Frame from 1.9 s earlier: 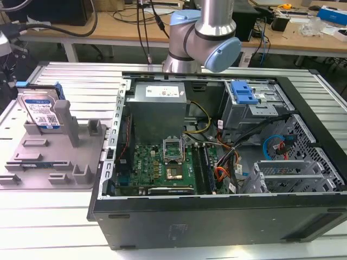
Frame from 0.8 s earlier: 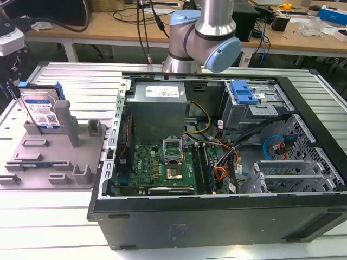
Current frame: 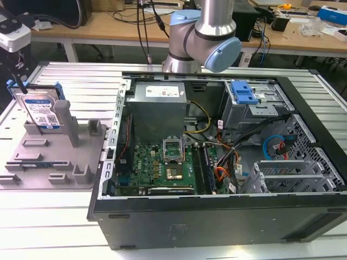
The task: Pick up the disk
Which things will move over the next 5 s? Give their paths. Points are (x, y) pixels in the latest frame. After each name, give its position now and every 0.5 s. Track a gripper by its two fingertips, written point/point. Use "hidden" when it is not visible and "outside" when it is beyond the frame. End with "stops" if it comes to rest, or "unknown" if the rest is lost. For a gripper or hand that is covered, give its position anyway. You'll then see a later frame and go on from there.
robot gripper: (25, 93)/(16, 88) (25, 92)/(17, 87) (24, 92)/(18, 85) (23, 91)/(19, 84) (22, 91)/(19, 83) (21, 90)/(20, 82) (20, 90)/(21, 81) (20, 89)/(22, 80) (19, 89)/(22, 80) (19, 88)/(23, 78) (18, 89)/(25, 77)

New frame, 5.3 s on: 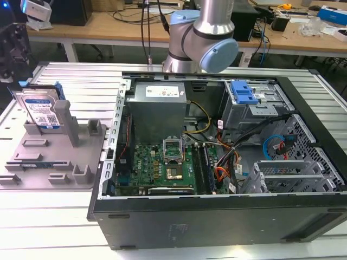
robot gripper: (17, 90)/(27, 77) (17, 84)/(27, 72) (10, 83)/(21, 70) (9, 83)/(19, 70) (9, 83)/(19, 70) (9, 83)/(19, 71) (10, 84)/(20, 72) (11, 85)/(22, 73) (13, 87)/(23, 75) (15, 89)/(24, 78) (17, 92)/(26, 80)

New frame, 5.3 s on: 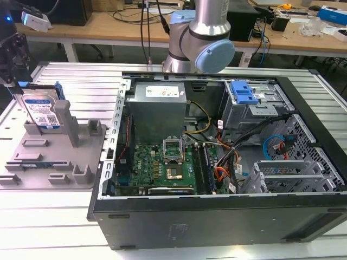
robot gripper: (18, 93)/(27, 82) (19, 95)/(27, 83) (20, 96)/(28, 84) (20, 98)/(29, 86) (21, 99)/(29, 87) (22, 100)/(30, 88) (23, 100)/(31, 89) (24, 101)/(30, 90) (24, 100)/(28, 94) stops

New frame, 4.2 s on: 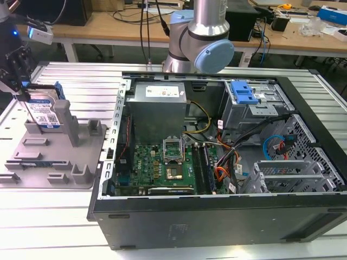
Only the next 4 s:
hard disk in blue caddy: (44, 108) (44, 108) (43, 107) (41, 102) (38, 94) (31, 81) (27, 71) (22, 58) (16, 43)
robot gripper: (24, 100)/(28, 94) (24, 100)/(28, 94) (23, 99)/(27, 92) (20, 94)/(25, 87) (16, 85)/(20, 78) (8, 70)/(13, 64) (3, 58)/(8, 52) outside outside

